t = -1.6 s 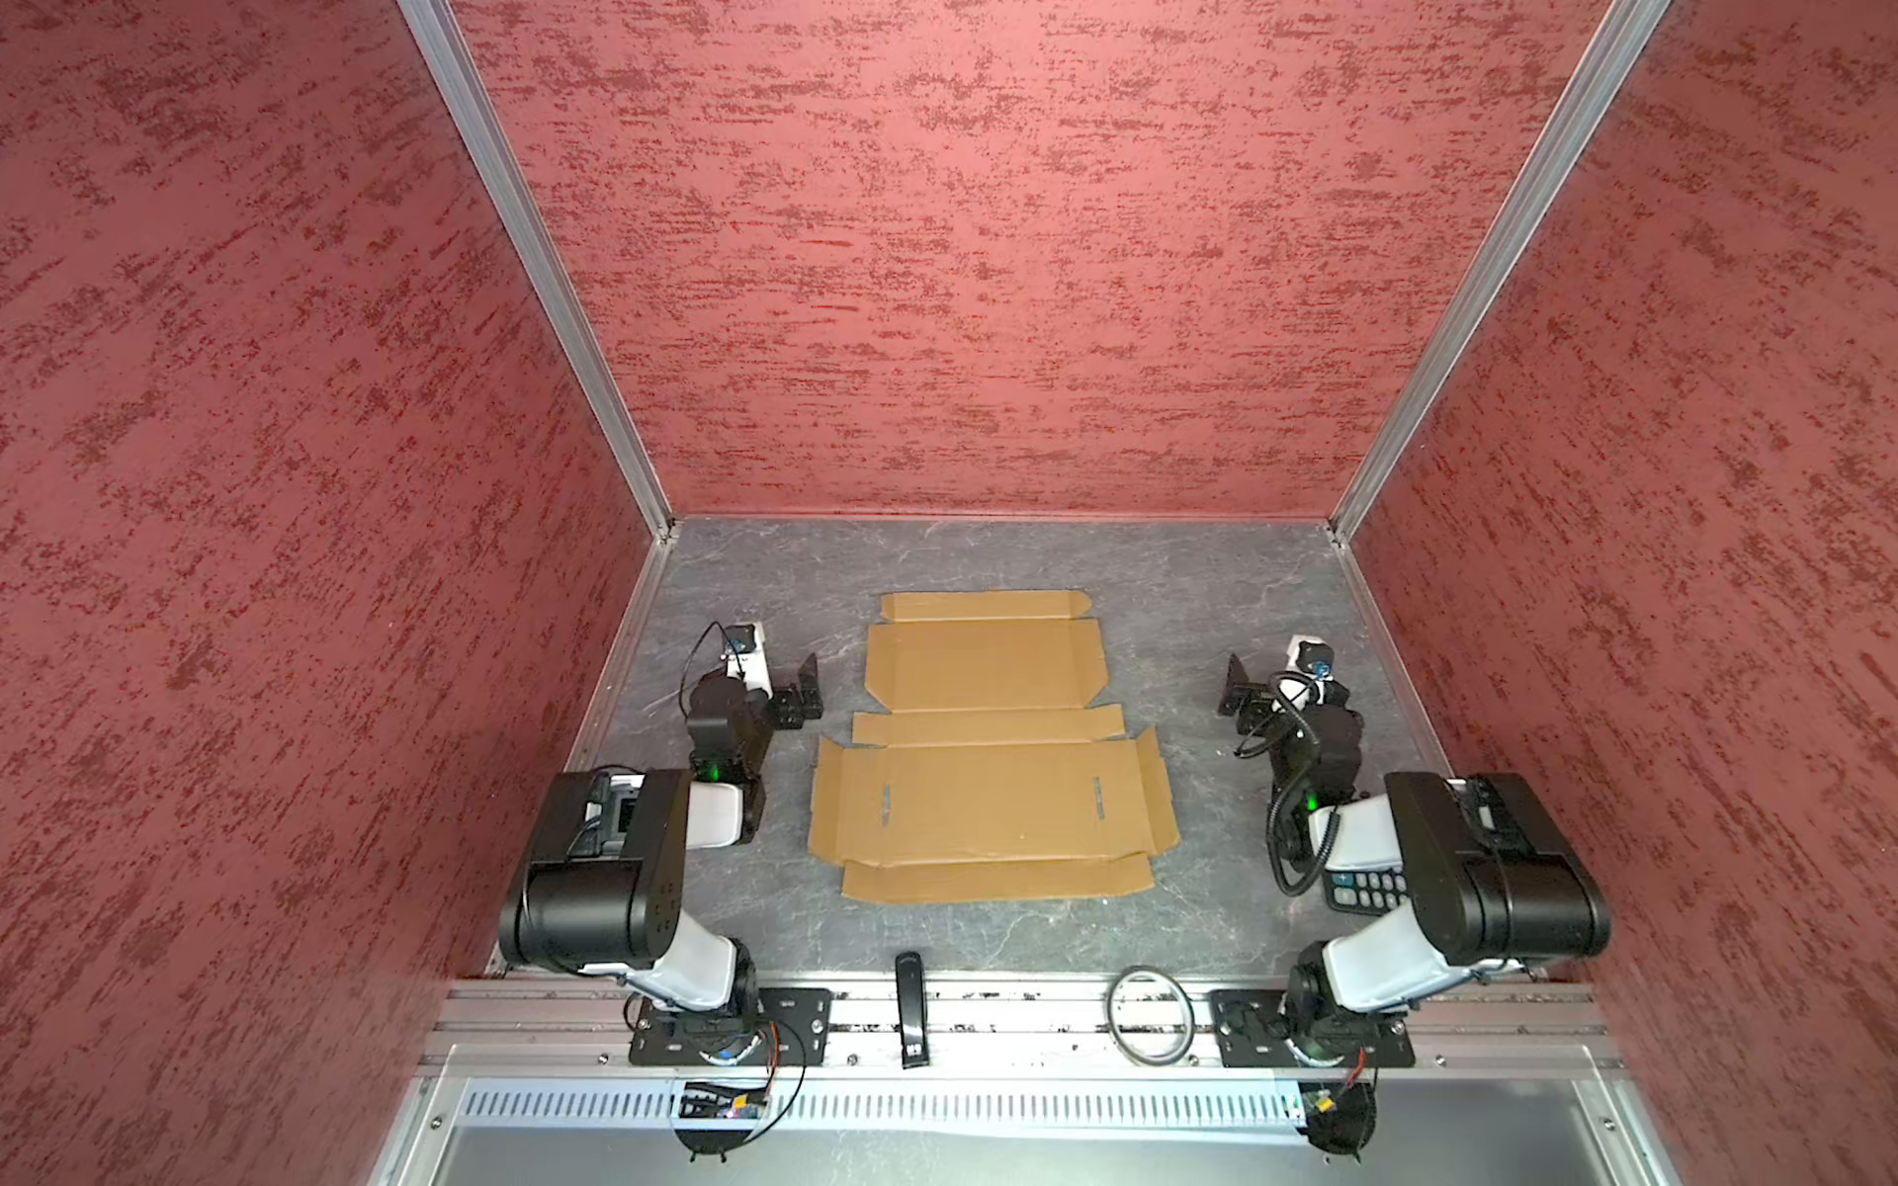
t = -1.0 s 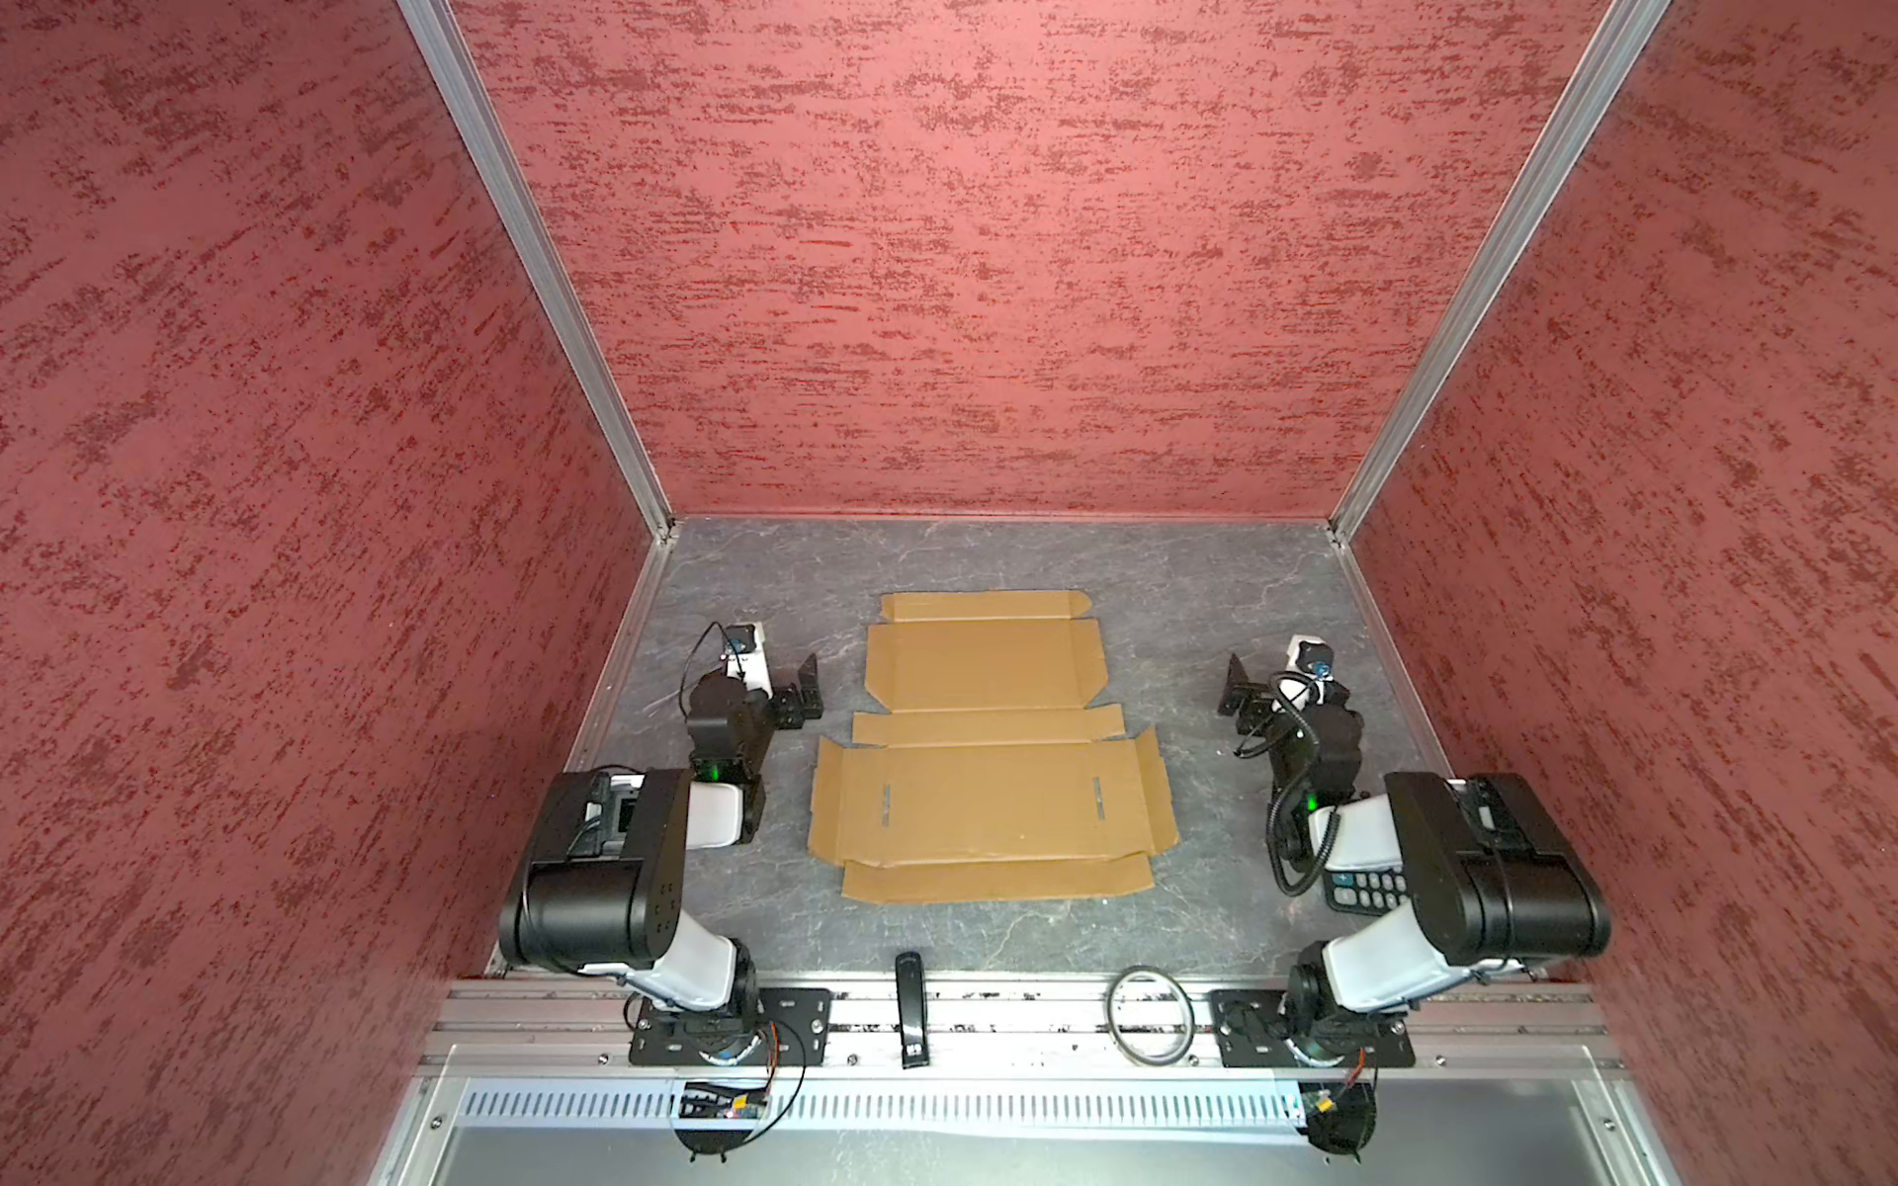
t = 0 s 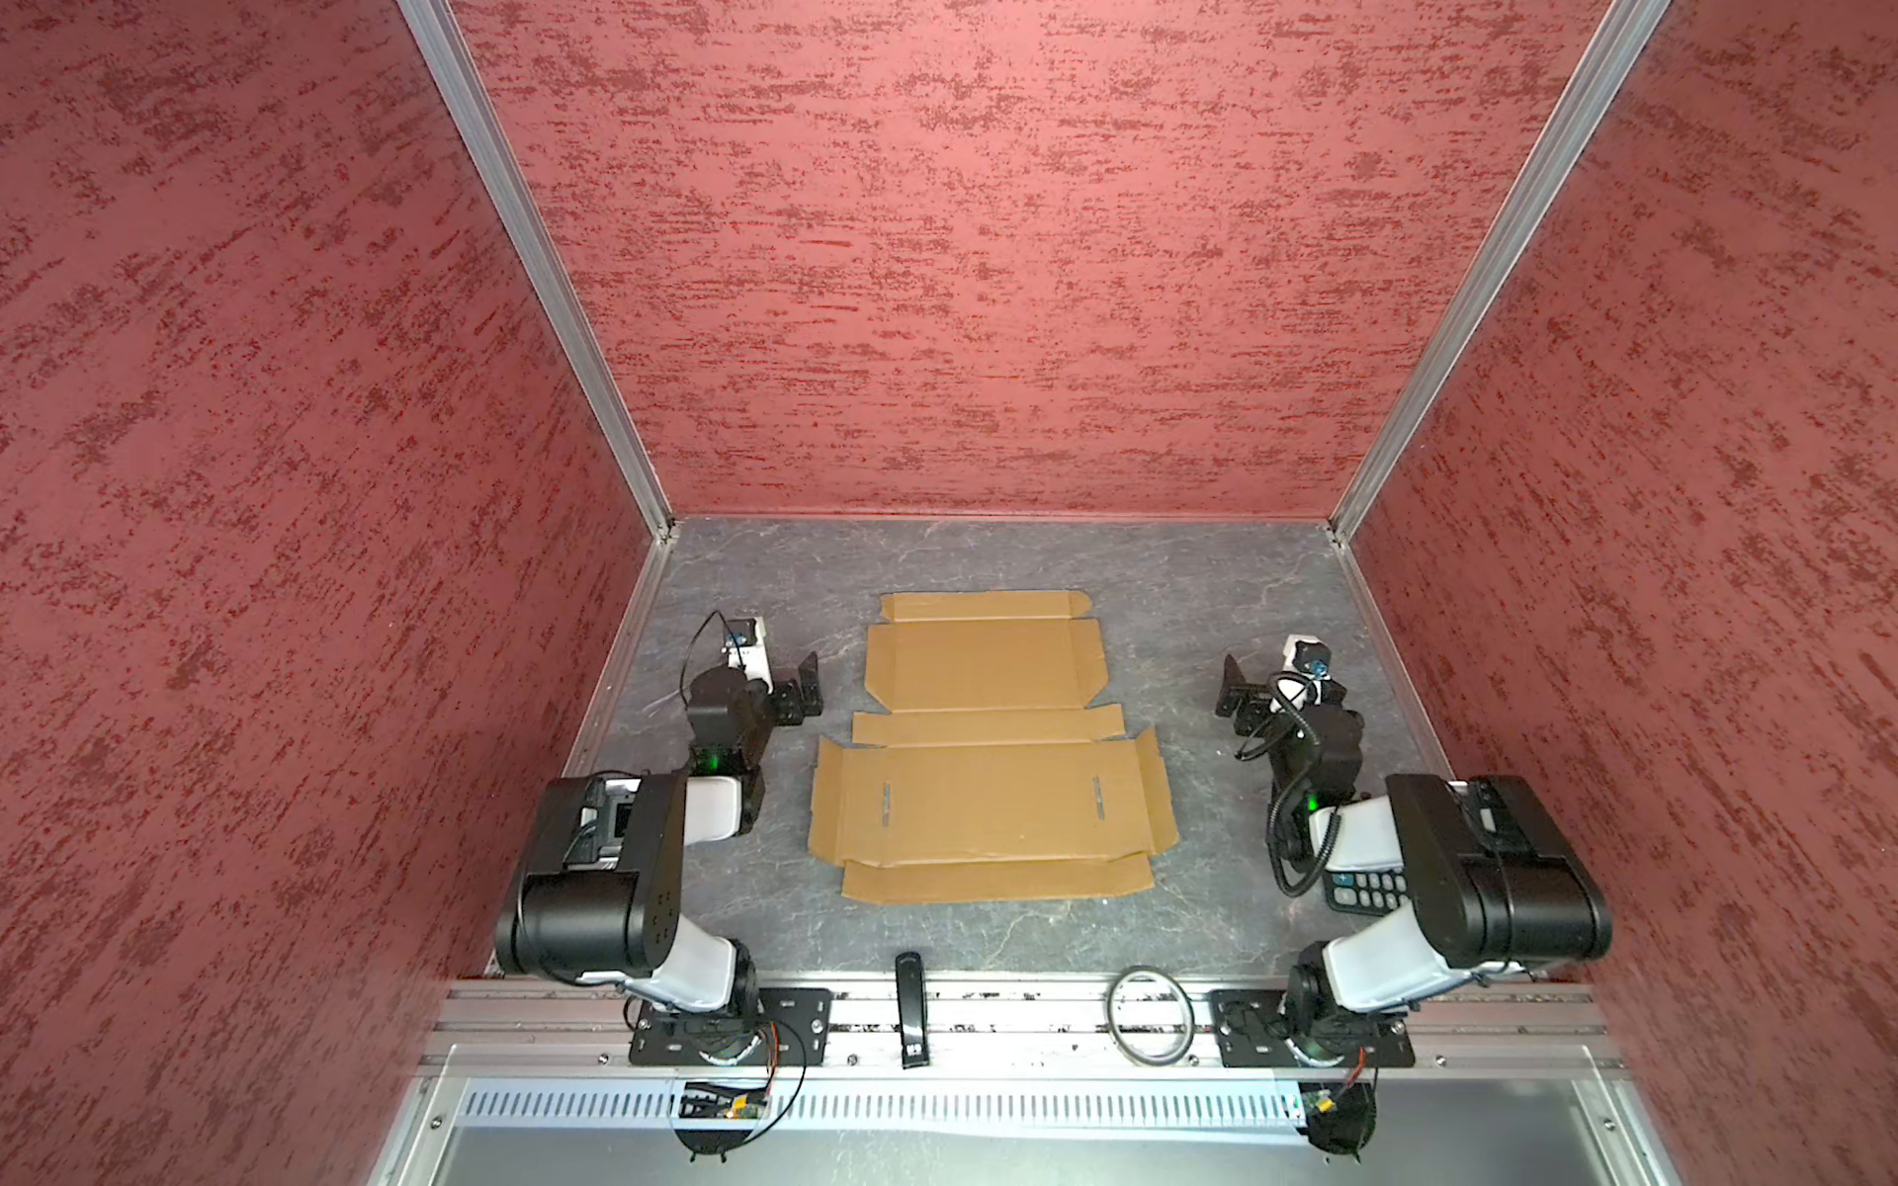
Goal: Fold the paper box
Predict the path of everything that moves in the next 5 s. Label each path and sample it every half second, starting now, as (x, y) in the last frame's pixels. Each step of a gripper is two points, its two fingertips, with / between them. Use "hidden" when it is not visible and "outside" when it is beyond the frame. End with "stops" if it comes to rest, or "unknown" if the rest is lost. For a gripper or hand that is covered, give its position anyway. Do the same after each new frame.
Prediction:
brown cardboard box: (991, 747) (991, 747) (991, 747) (991, 747) (991, 747) (991, 747) (991, 747) (998, 725) (990, 697) (988, 676) (988, 676)
robot's left gripper: (745, 659)/(812, 656) (743, 615)/(806, 599) (796, 644)/(857, 630) (825, 660)/(881, 646) (853, 670)/(897, 658) (869, 670)/(896, 662) (887, 668)/(892, 666) (886, 671)/(887, 670) (867, 704)/(867, 703) (873, 740)/(904, 687) (821, 687)/(865, 645)
robot's right gripper: (1232, 658)/(1304, 665) (1245, 598)/(1313, 613) (1153, 631)/(1222, 639) (1108, 666)/(1173, 675) (1106, 675)/(1164, 685) (1097, 678)/(1152, 686) (1092, 679)/(1146, 686) (1089, 669)/(1143, 676) (1090, 652)/(1148, 661) (1097, 661)/(1154, 674) (1111, 686)/(1160, 699)

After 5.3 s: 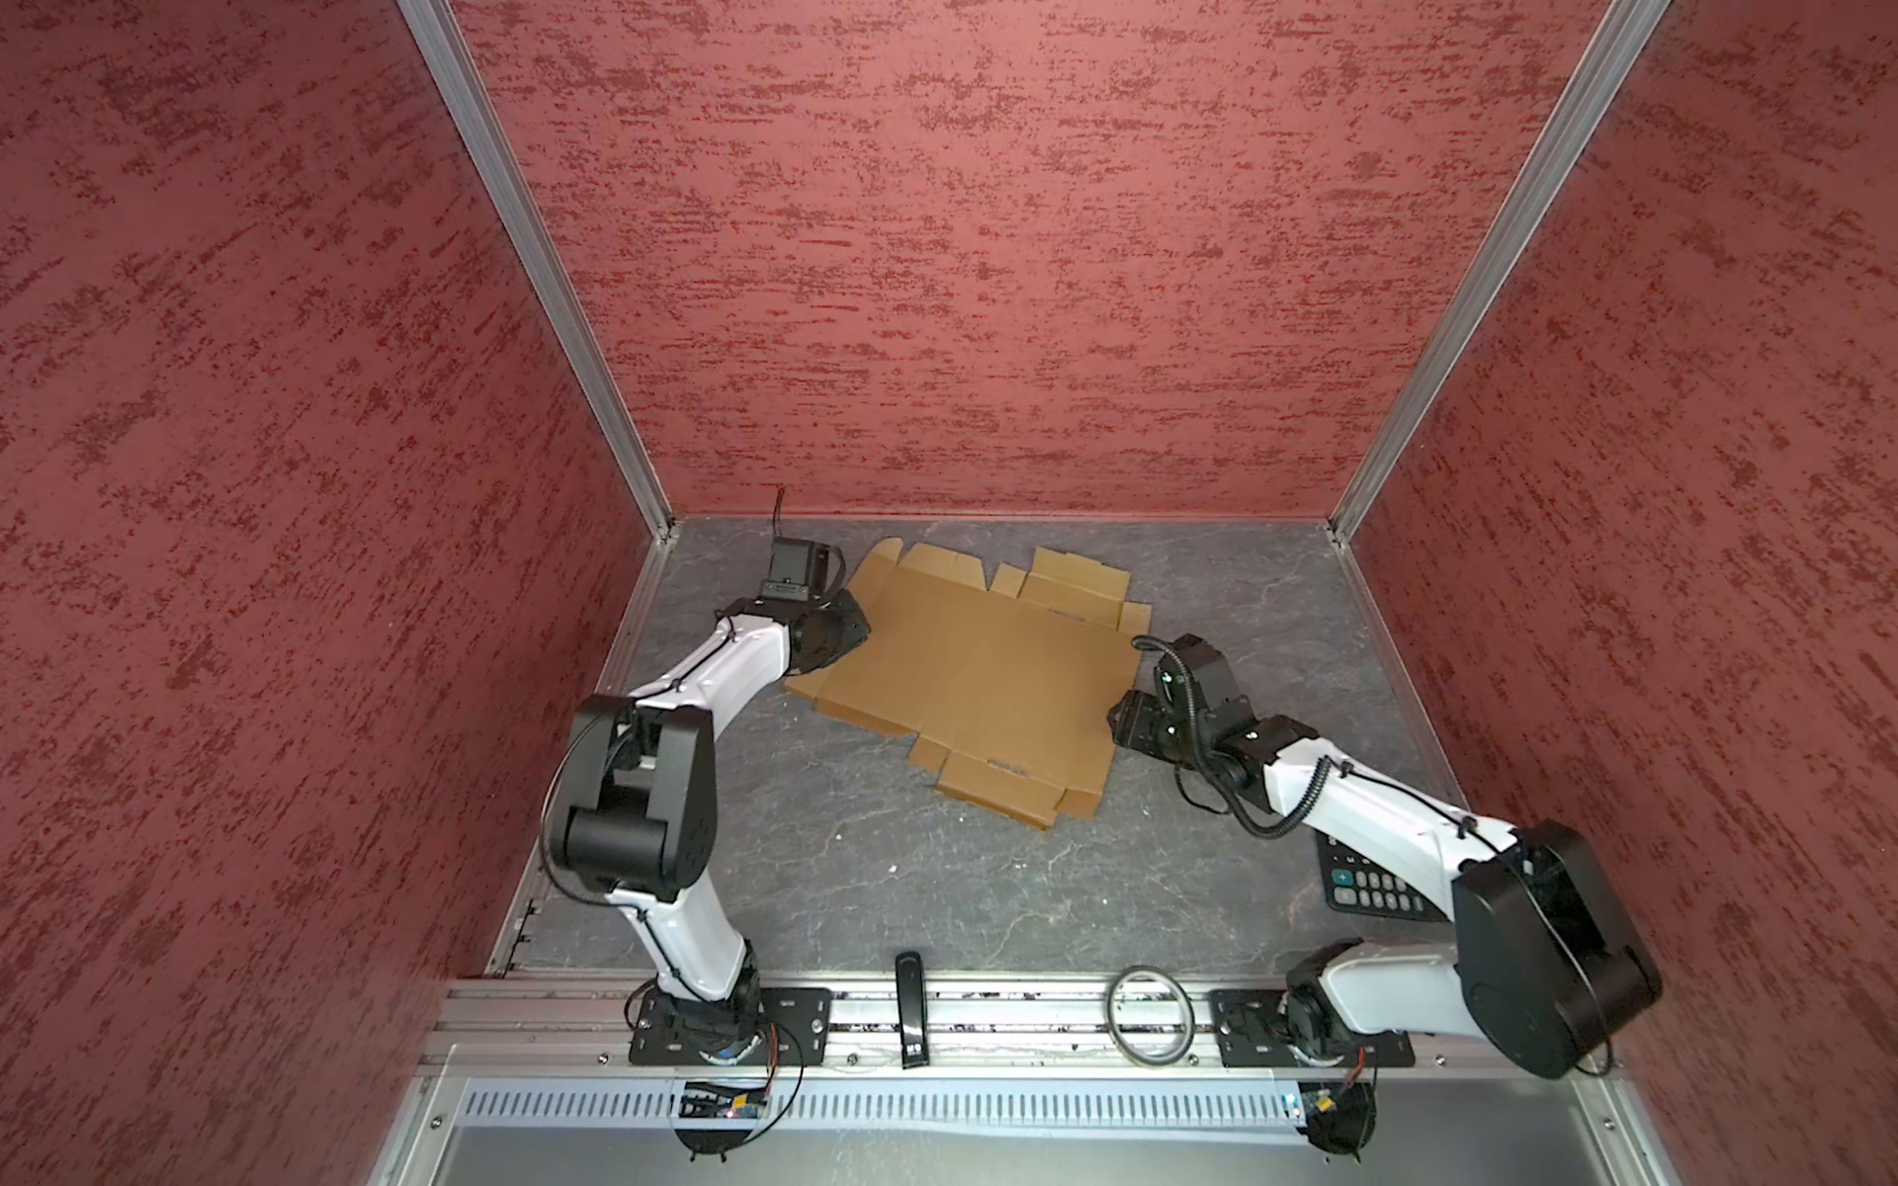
robot's left gripper: (847, 638)/(861, 629) (879, 656)/(887, 652) (885, 679)/(890, 676) (887, 681)/(891, 679) (890, 684)/(895, 681) (877, 672)/(897, 660) (871, 564)/(913, 552) (893, 544)/(930, 544) (900, 513)/(940, 521) (910, 531)/(929, 535) (915, 540)/(921, 541)
robot's right gripper: (1110, 716)/(1149, 730) (1095, 739)/(1128, 754) (1085, 732)/(1114, 748) (1082, 733)/(1109, 749) (1086, 727)/(1097, 733) (1097, 709)/(1098, 710) (1099, 655)/(1100, 655) (1096, 626)/(1097, 625) stops

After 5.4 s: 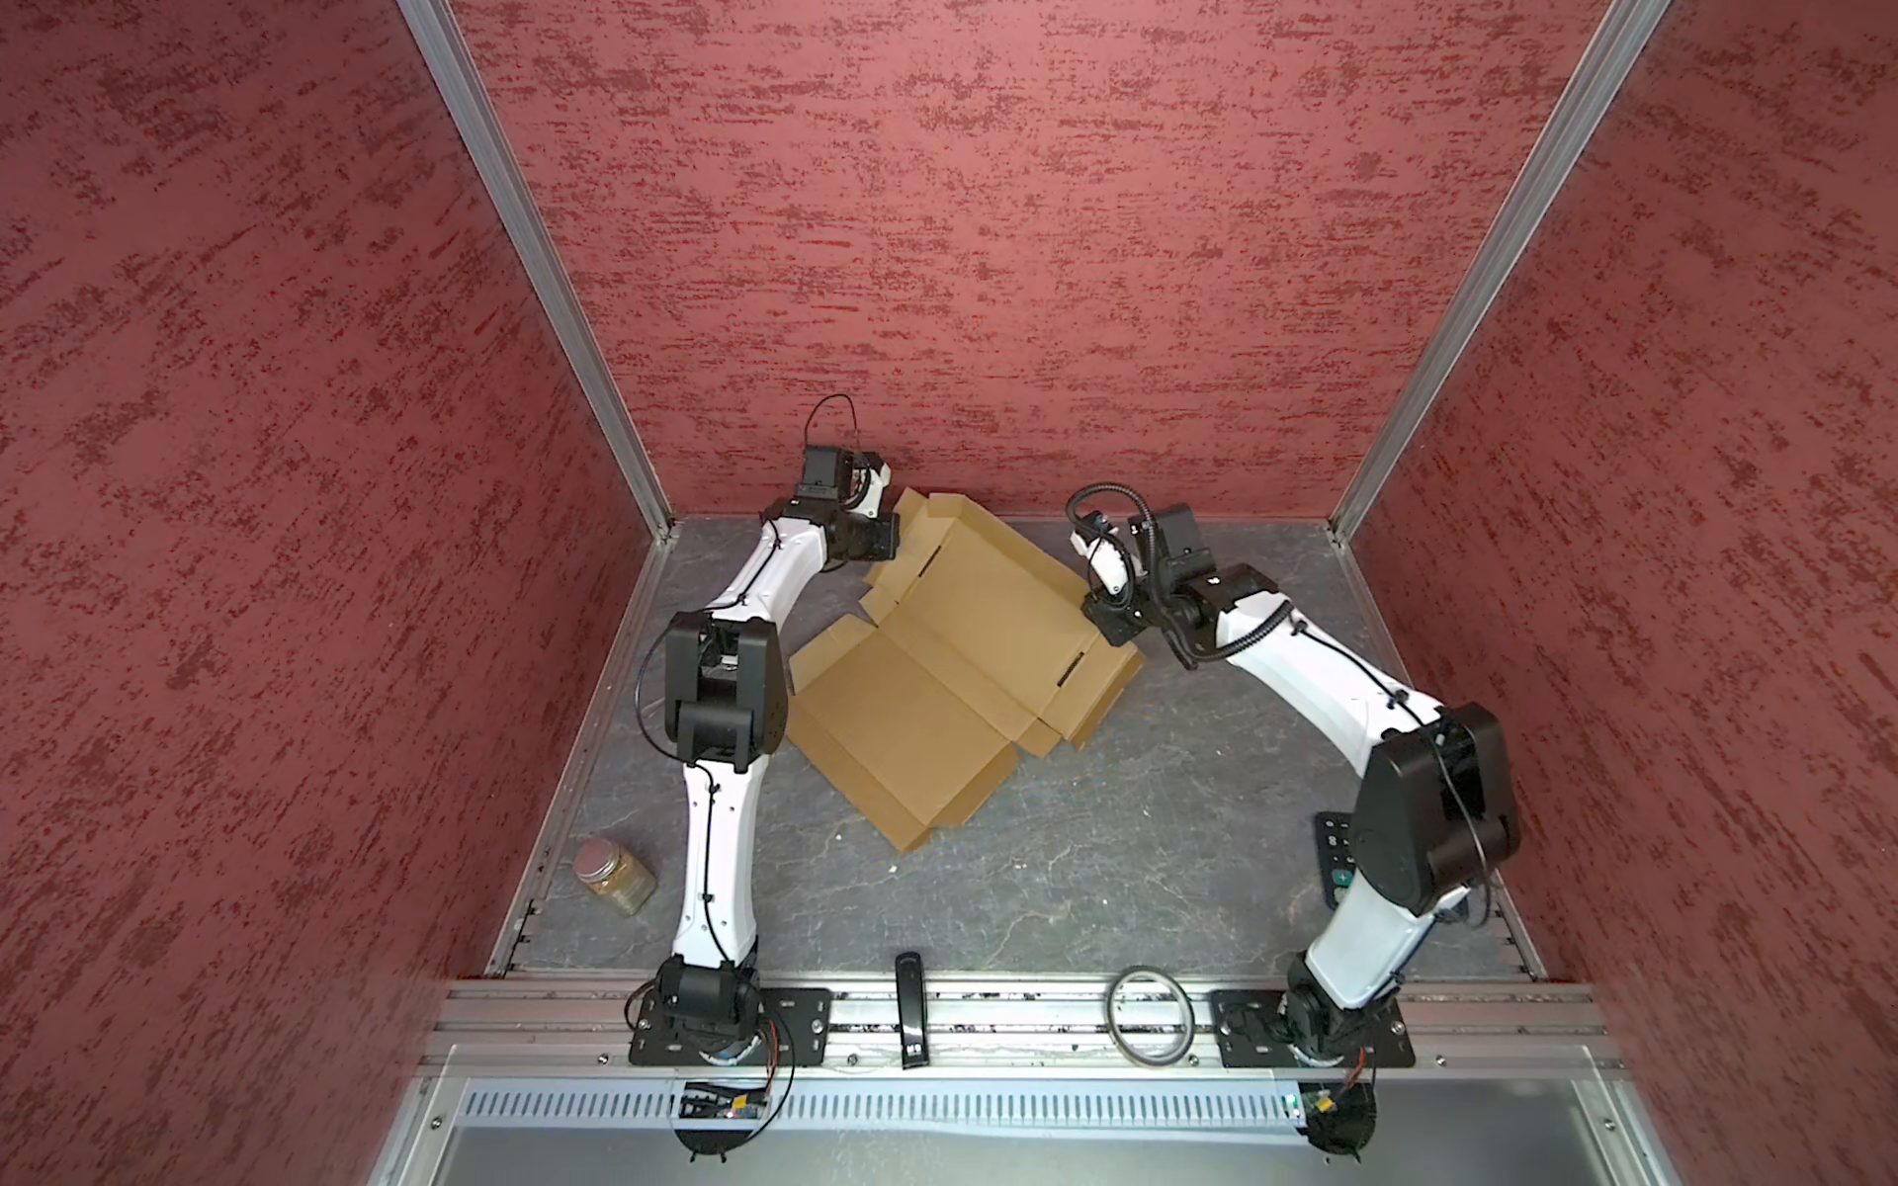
brown cardboard box: (955, 661) (991, 688) (1014, 706) stops
robot's left gripper: (896, 540)/(899, 540) (886, 599)/(891, 597) (872, 622)/(895, 614) (874, 662)/(901, 652) (879, 687)/(910, 675) (882, 683)/(914, 670) (880, 697)/(914, 684) (916, 692)/(950, 681) (930, 686)/(964, 676) (893, 609)/(934, 597) (872, 623)/(899, 616)
robot's right gripper: (1089, 609)/(1111, 595) (1105, 611)/(1133, 600) (1097, 626)/(1121, 621) (1073, 652)/(1075, 652) (1060, 682)/(1060, 682) stops

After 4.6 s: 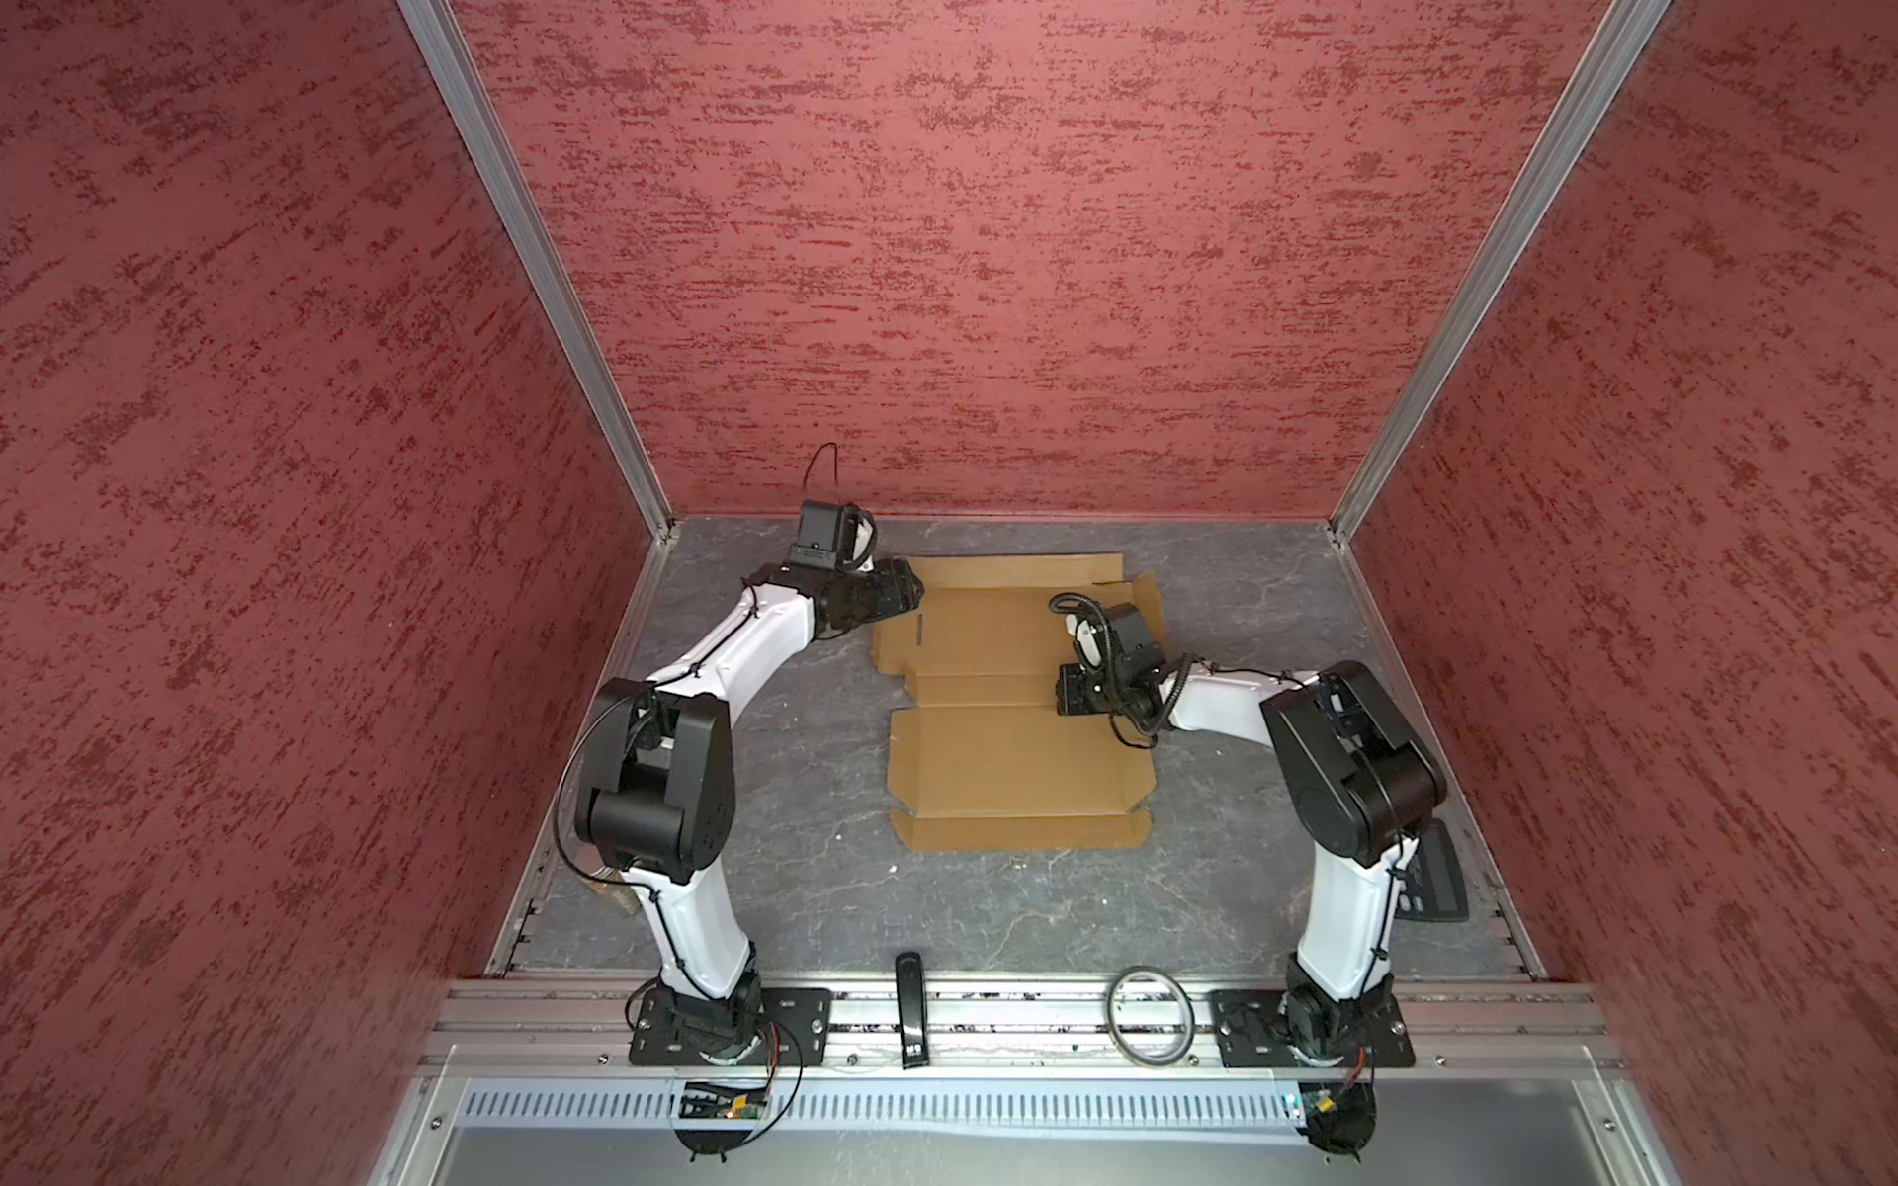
robot's left gripper: (882, 603)/(923, 591) (875, 623)/(897, 617) (872, 621)/(886, 619) (882, 621)/(884, 621) (881, 623)/(882, 623) (889, 613)/(889, 613) stops
robot's right gripper: (1058, 690)/(1058, 690) (1057, 691)/(1058, 691) (1057, 691)/(1057, 691) (1057, 691)/(1057, 691) (1052, 690)/(1059, 690) (1044, 612)/(1062, 607) (1034, 559)/(1065, 557) (1043, 547)/(1070, 576) (1048, 522)/(1062, 561) stops

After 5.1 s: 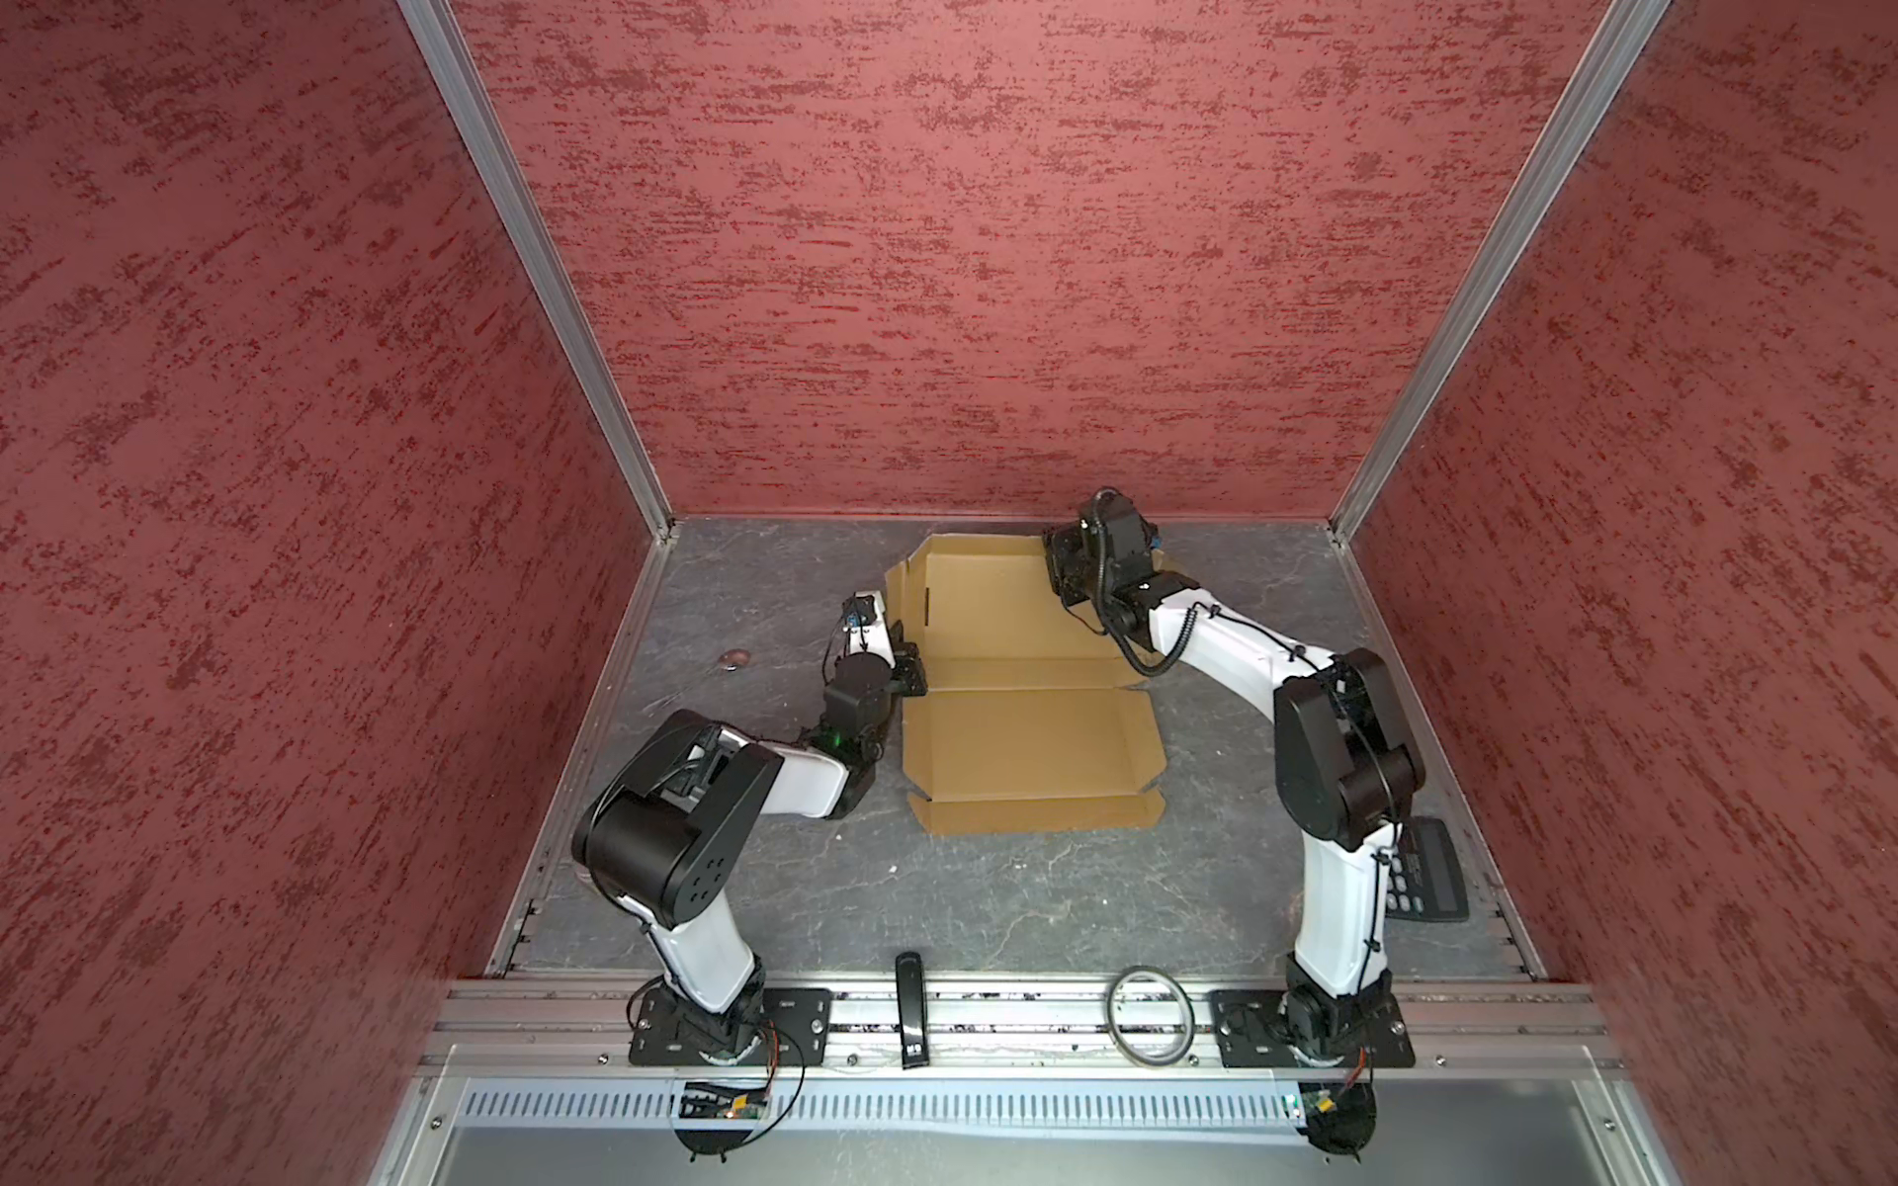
robot's left gripper: (899, 625)/(899, 625) (902, 630)/(903, 630) (904, 629)/(904, 629) (903, 631)/(909, 631) (887, 627)/(912, 626) (862, 633)/(888, 629) (854, 665)/(882, 660) (861, 671)/(891, 667) (890, 685)/(921, 686) stops
robot's right gripper: (1052, 528)/(1057, 552) (1054, 546)/(1056, 559) (1054, 546)/(1055, 556) (1055, 556)/(1056, 558) (1057, 562)/(1057, 564) (1058, 566)/(1058, 567) (1059, 575)/(1059, 576) stops

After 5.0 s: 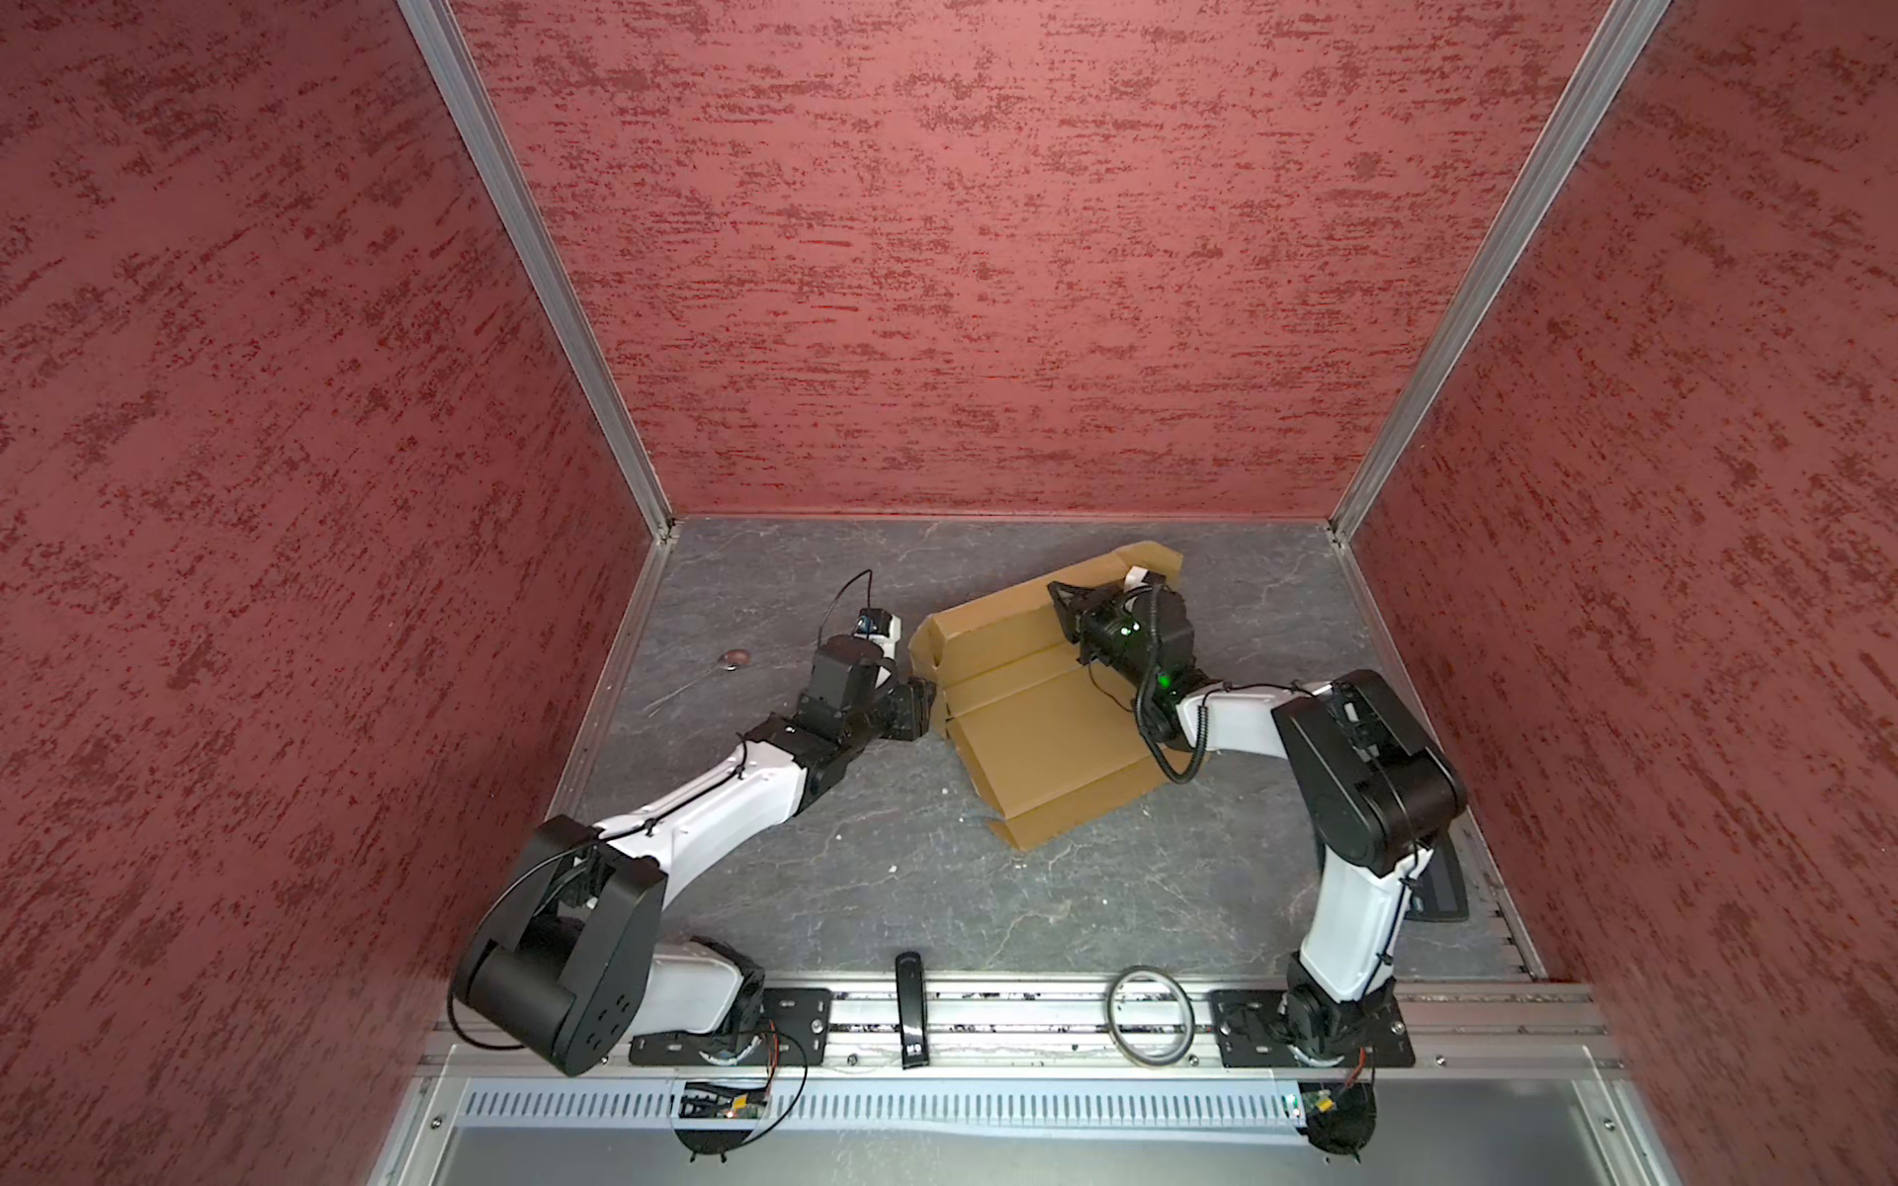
robot's left gripper: (895, 687)/(934, 690) (888, 687)/(929, 689) (886, 683)/(926, 683) (862, 669)/(902, 668) (869, 676)/(905, 674) (896, 662)/(931, 663) (901, 658)/(936, 660) (908, 663)/(940, 665) (928, 661)/(957, 665) stops

